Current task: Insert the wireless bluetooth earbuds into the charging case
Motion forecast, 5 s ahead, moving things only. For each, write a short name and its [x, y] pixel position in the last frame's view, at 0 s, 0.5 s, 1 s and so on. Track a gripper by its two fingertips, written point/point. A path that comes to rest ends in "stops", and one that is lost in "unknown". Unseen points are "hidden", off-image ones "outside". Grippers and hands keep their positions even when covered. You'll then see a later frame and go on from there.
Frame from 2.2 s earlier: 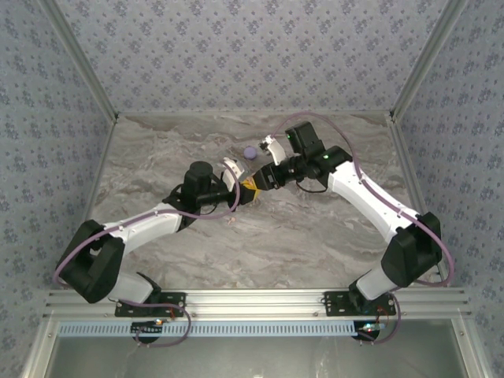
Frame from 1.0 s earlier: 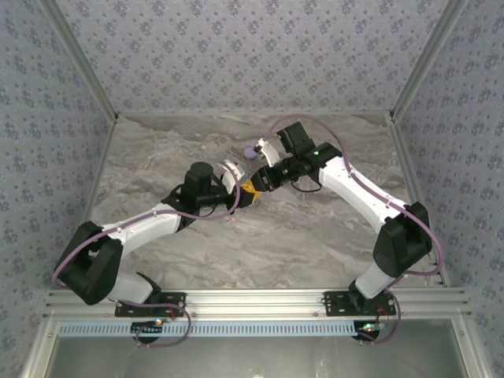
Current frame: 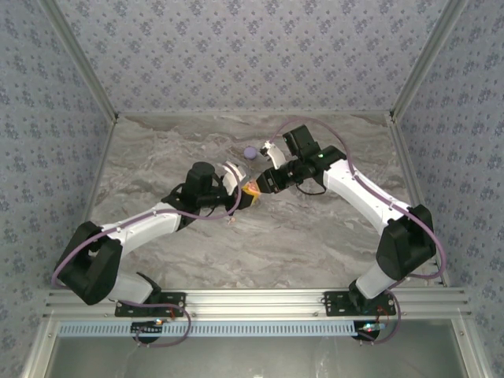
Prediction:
pink charging case: [253, 187] [257, 193] [261, 202] [264, 211] [253, 199] [233, 179] [213, 174] [211, 175] [209, 178] stops
pink earbud: [254, 188] [260, 195] [263, 204] hidden hidden [239, 205] [239, 205] [239, 206] [239, 206] hidden hidden
robot's left gripper: [254, 191]/[256, 195] [255, 196]/[257, 199] [259, 208]/[261, 211] [260, 217]/[262, 218] [259, 213]/[261, 215] [227, 185]/[231, 186] [212, 182]/[216, 183] [211, 184]/[215, 185] [208, 185]/[212, 186] stops
robot's right gripper: [257, 187]/[260, 186] [258, 184]/[264, 182] [264, 196]/[270, 196] [268, 206]/[275, 206] [269, 204]/[277, 204] [250, 197]/[259, 196] [238, 202]/[248, 201] [237, 205]/[248, 204] [238, 205]/[247, 204] [244, 205]/[248, 204] [264, 210]/[268, 207]

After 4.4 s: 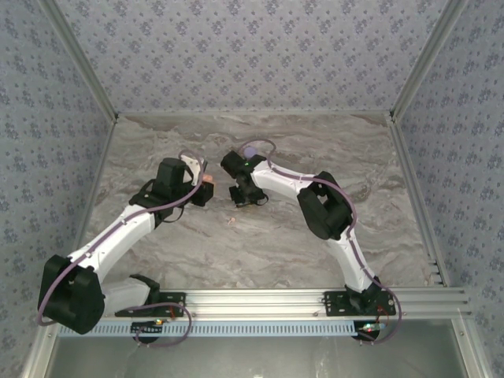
robot's right gripper: [243, 205]/[247, 204] [261, 210]/[265, 208] [263, 211]/[273, 205] [266, 213]/[269, 212] [270, 214]/[271, 213] [267, 207]/[269, 206] [263, 202]/[264, 201] [262, 198]/[269, 196] [256, 199]/[266, 198] [254, 201]/[264, 200] [254, 202]/[262, 201]

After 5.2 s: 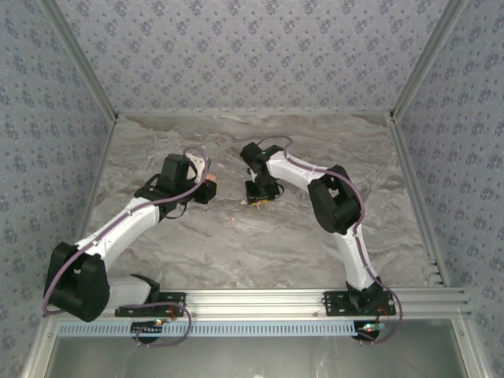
pink charging case: [211, 179] [211, 179] [220, 180] [229, 181] [234, 173] [238, 168] [237, 165] stops
robot's left gripper: [210, 186]/[215, 187] [210, 186]/[215, 187] [216, 187]/[219, 188] [228, 186]/[232, 188] [234, 178]/[238, 181] [239, 173]/[242, 177] [240, 169]/[243, 173] stops
robot's right gripper: [254, 203]/[262, 202] [256, 203]/[262, 202] [260, 201]/[265, 201] [265, 171]/[269, 171] [256, 156]/[259, 156] [244, 160]/[247, 158] [240, 160]/[244, 158] [240, 160]/[243, 159] [240, 160]/[243, 159] [238, 164]/[244, 161] [237, 165]/[244, 161]

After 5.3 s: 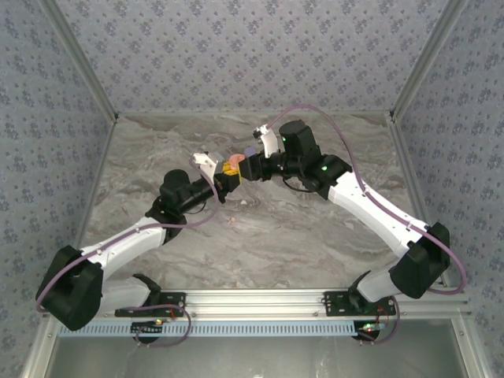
pink charging case: [237, 161] [237, 161] [232, 162] [220, 163] [214, 163] [213, 165] [213, 166] stops
pink earbud: hidden hidden hidden [223, 164] [217, 165] [216, 166] [216, 167] stops
robot's left gripper: [239, 167]/[242, 170] [239, 167]/[242, 170] [233, 167]/[237, 169] [220, 168]/[224, 170] [212, 169]/[217, 171] [211, 171]/[215, 173] [211, 171]/[215, 173] [211, 171]/[215, 173] [210, 172]/[215, 174] stops
robot's right gripper: [237, 167]/[244, 163] [232, 171]/[238, 167] [234, 166]/[242, 162] [260, 173]/[271, 171] [241, 205]/[252, 204] [226, 217]/[236, 216] [225, 225]/[236, 224] [226, 222]/[236, 221] [228, 222]/[236, 220] [232, 223]/[237, 221] [236, 221]/[237, 221]

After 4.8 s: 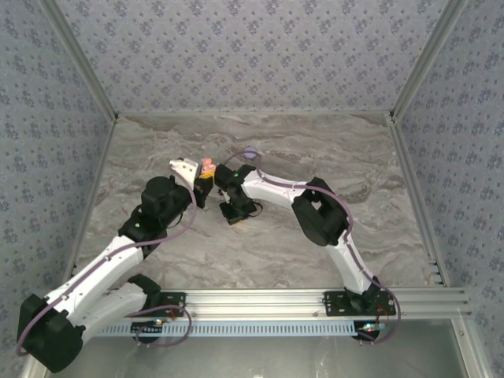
pink charging case: [208, 165] [210, 168] [212, 169] [213, 170] [213, 171] [213, 171] [214, 171] [216, 172] [225, 174] [238, 180] [247, 181]
pink earbud: [211, 167] [213, 169] [215, 171] [216, 172] [217, 172] [217, 172] [217, 173] [219, 173] [228, 176] [241, 182] [250, 183]
robot's left gripper: [207, 171]/[211, 173] [208, 173]/[213, 175] [211, 176]/[216, 178] [212, 176]/[216, 178] [212, 176]/[216, 178] [212, 176]/[216, 178] [212, 176]/[216, 178] [212, 177]/[217, 179] [225, 180]/[229, 182] [238, 185]/[241, 186] [248, 186]/[251, 188]
robot's right gripper: [235, 222]/[237, 221] [256, 214]/[257, 213] [268, 212]/[273, 211] [266, 206]/[276, 204] [265, 206]/[275, 204] [265, 207]/[274, 205] [267, 207]/[274, 205] [269, 207]/[273, 206] [271, 204]/[276, 204] [271, 182]/[275, 183] [263, 173]/[267, 173]

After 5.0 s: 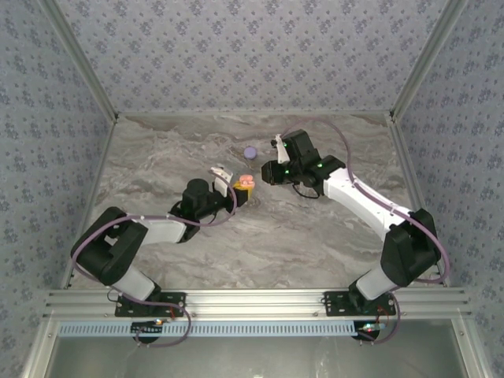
robot's right gripper: [264, 173]/[268, 173] [257, 174]/[262, 174] [255, 172]/[260, 171] [255, 172]/[260, 171] [254, 172]/[259, 171] [254, 172]/[259, 171] [252, 175]/[257, 174] [253, 172]/[258, 171] stops

